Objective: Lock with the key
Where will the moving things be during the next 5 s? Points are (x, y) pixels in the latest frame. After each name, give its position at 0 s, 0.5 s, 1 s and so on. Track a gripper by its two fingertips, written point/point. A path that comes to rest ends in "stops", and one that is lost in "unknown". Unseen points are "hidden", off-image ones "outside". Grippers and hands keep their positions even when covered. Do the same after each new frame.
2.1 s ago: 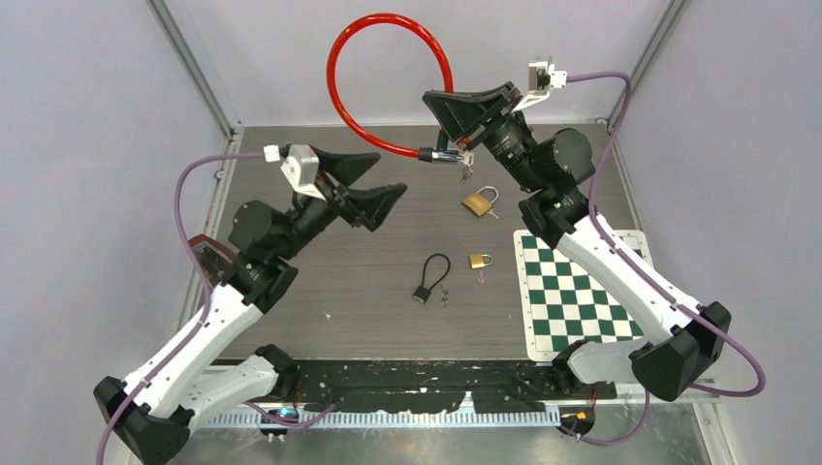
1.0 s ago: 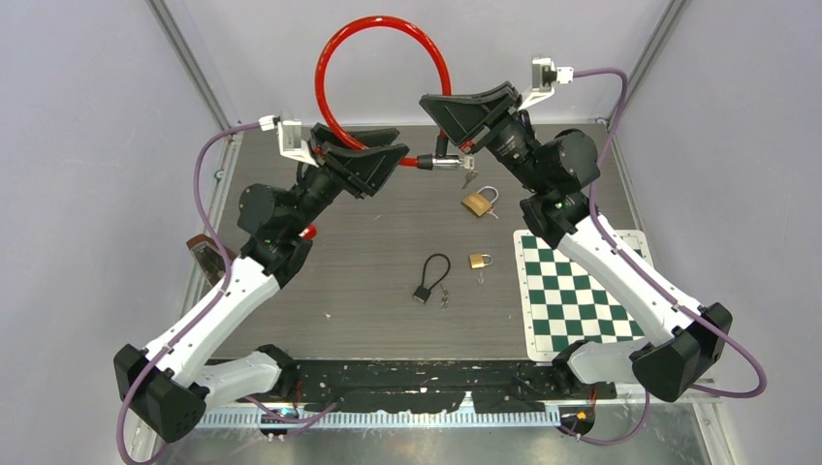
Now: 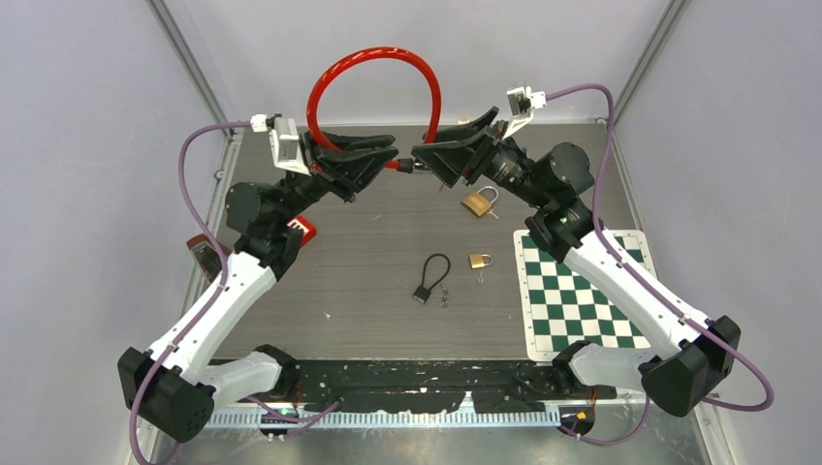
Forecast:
red cable lock: (374, 110) (376, 133) (381, 150) (380, 136) (379, 125) (365, 130) (351, 136) (355, 154) (357, 160) (356, 157) (359, 152)
silver cable lock keys: (442, 181) (429, 194) (424, 209) (423, 206) (423, 204) (411, 202) (399, 200) (396, 213) (390, 215) (387, 212) (386, 209)
robot's left gripper: (393, 141)/(395, 146) (384, 150)/(386, 155) (387, 165)/(388, 170) (384, 155)/(386, 160) (380, 153)/(382, 156) (370, 158)/(371, 161) (357, 154)/(358, 159) (360, 169)/(360, 174) (360, 167)/(360, 173) (360, 164)/(361, 170) (361, 158)/(362, 163)
robot's right gripper: (415, 147)/(425, 133) (428, 184)/(431, 162) (422, 203)/(423, 183) (411, 200)/(412, 195) (417, 202)/(419, 195) (412, 204)/(415, 194) (395, 210)/(399, 184) (397, 214)/(395, 193) (387, 211)/(386, 201) (383, 209)/(383, 202) (390, 209)/(391, 202)

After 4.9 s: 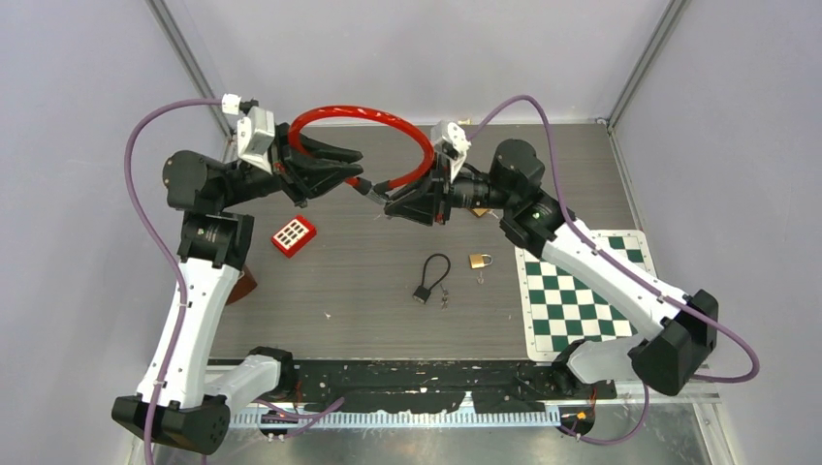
red cable lock: (361, 154) (348, 138) (335, 122) (327, 124) (330, 133) (334, 135) (345, 104) (333, 105) (333, 102) (331, 103) (329, 108)
silver cable lock keys: (388, 211) (373, 199) (359, 187) (366, 179) (378, 195) (383, 202) (374, 186) (367, 190) (365, 189) stops
robot's left gripper: (360, 159)/(361, 164) (359, 160)/(361, 164) (335, 141)/(337, 144) (329, 139)/(332, 143) (346, 167)/(348, 172) (334, 153)/(350, 188) (330, 133)/(349, 166) (348, 137)/(356, 155) (357, 147)/(359, 152) stops
robot's right gripper: (386, 208)/(387, 201) (398, 211)/(400, 203) (416, 227)/(417, 224) (403, 215)/(410, 191) (378, 169)/(386, 146) (369, 146)/(370, 143) (372, 124)/(374, 121) (360, 126)/(362, 124) (358, 127)/(360, 125) (368, 153)/(377, 132) (363, 192)/(366, 170)

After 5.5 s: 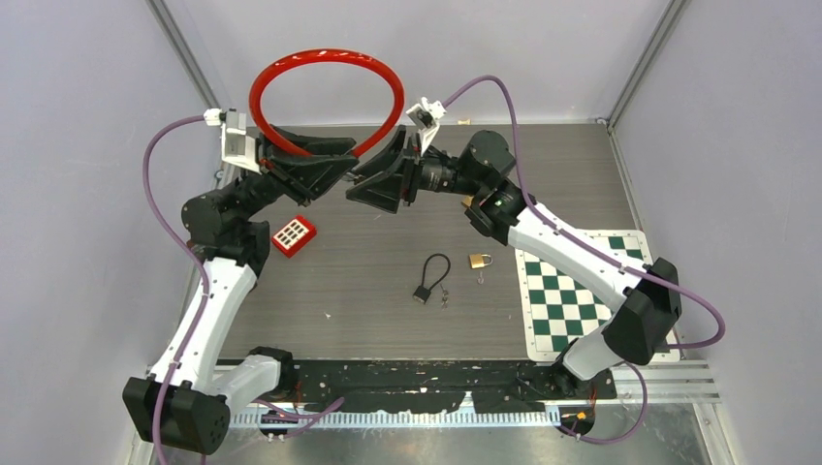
red cable lock: (326, 113) (337, 120) (348, 127) (327, 123) (286, 121) (290, 124) (295, 127) (287, 130) (281, 127) (291, 117) (303, 112)
silver cable lock keys: (358, 182) (363, 192) (368, 201) (365, 194) (349, 174) (355, 182) (359, 188) (353, 188) (351, 185) (365, 185) (361, 187)
robot's left gripper: (354, 146)/(356, 155) (356, 147)/(358, 155) (365, 163)/(367, 169) (358, 154)/(360, 160) (335, 136)/(338, 147) (337, 141)/(339, 152) (343, 148)/(344, 158) (340, 149)/(342, 159) (338, 149)/(340, 159) (341, 142)/(343, 151) (335, 140)/(339, 147)
robot's right gripper: (347, 193)/(349, 177) (350, 188)/(350, 187) (363, 202)/(364, 200) (360, 198)/(360, 196) (373, 197)/(368, 189) (374, 190)/(372, 167) (356, 186)/(358, 170) (348, 187)/(348, 180) (350, 182)/(347, 180) (365, 177)/(361, 176) (383, 161)/(400, 145)

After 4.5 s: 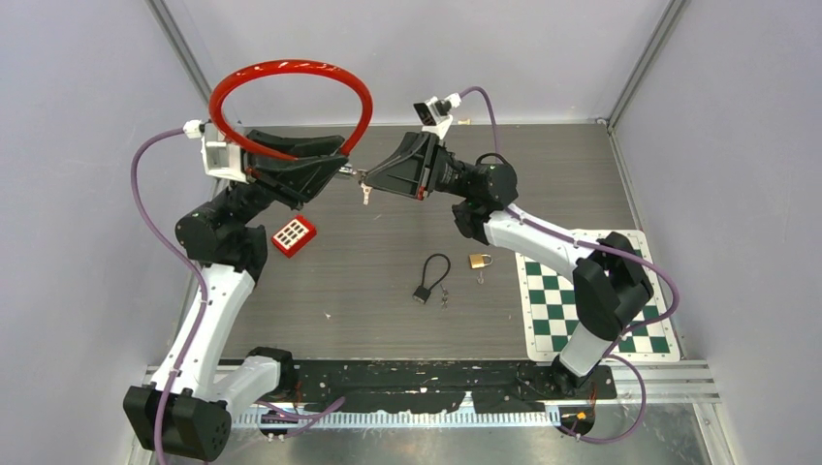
red cable lock: (290, 117) (302, 112) (309, 112) (332, 115) (361, 121) (383, 125) (382, 122) (384, 118) (370, 128) (362, 128) (355, 126)
silver cable lock keys: (365, 185) (362, 187) (352, 191) (346, 200) (345, 212) (346, 221) (356, 220) (365, 216) (357, 221) stops
robot's left gripper: (341, 143)/(343, 152) (336, 139)/(340, 147) (332, 146)/(338, 152) (336, 149)/(341, 154) (346, 150)/(350, 156) (350, 160)/(353, 166) (305, 144)/(336, 162) (321, 164)/(349, 180) (358, 174)/(364, 183) (368, 184)/(370, 187) (370, 182)/(371, 184)
robot's right gripper: (365, 178)/(361, 177) (379, 164)/(393, 148) (500, 124)/(502, 124) (467, 133)/(491, 126) (376, 177)/(385, 159) (374, 139)/(375, 138) (376, 130)/(377, 129) (377, 132)/(378, 130) (366, 143)/(367, 141) (359, 140)/(360, 139) (360, 140)/(364, 132)

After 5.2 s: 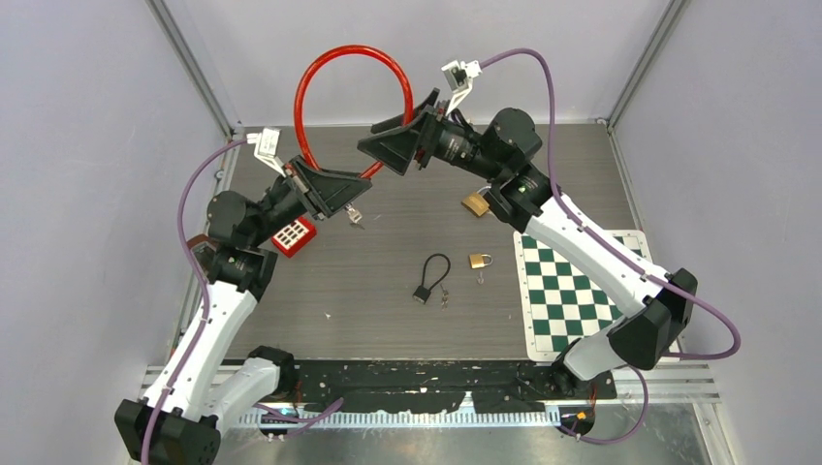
red cable lock: (353, 126) (342, 107) (332, 89) (332, 91) (336, 99) (334, 106) (323, 110) (318, 102) (317, 95) (315, 94) (319, 101)
silver cable lock keys: (356, 217) (353, 205) (351, 193) (352, 194) (358, 201) (358, 204) (350, 203) (332, 194) (322, 190) (321, 193) (327, 202)
robot's left gripper: (368, 177)/(369, 178) (360, 150)/(361, 154) (360, 144)/(362, 148) (360, 144)/(362, 148) (365, 154)/(367, 158) (367, 161)/(369, 166) (345, 159)/(350, 160) (344, 150)/(349, 152) (335, 139)/(338, 144) stops
robot's right gripper: (359, 143)/(372, 127) (367, 181)/(372, 167) (344, 188)/(346, 182) (343, 186)/(344, 185) (350, 194)/(350, 193) (356, 199)/(356, 199) (345, 195)/(346, 194) (351, 208)/(356, 198) (338, 213)/(353, 187) (320, 196)/(328, 179) (316, 190)/(316, 189)

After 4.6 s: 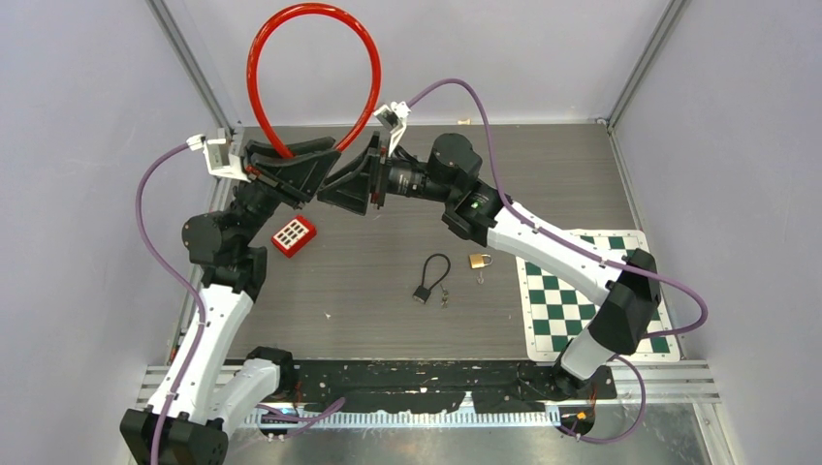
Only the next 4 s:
red cable lock: (315, 94) (321, 105) (338, 122) (339, 141) (339, 147) (336, 137) (337, 129) stops
silver cable lock keys: (321, 194) (330, 205) (344, 215) (369, 227) (381, 231) (376, 226) stops
robot's left gripper: (334, 142)/(337, 148) (328, 141)/(331, 145) (346, 163)/(351, 167) (326, 143)/(330, 146) (318, 140)/(320, 144) (328, 152)/(334, 164) (333, 160)/(334, 162) (335, 170)/(336, 176) (335, 181)/(335, 187)
robot's right gripper: (318, 195)/(324, 182) (317, 191)/(317, 190) (339, 208)/(339, 206) (371, 227)/(371, 226) (373, 227)/(373, 226) (366, 219)/(366, 218) (363, 214)/(363, 213) (367, 210)/(367, 210) (367, 208)/(366, 208)

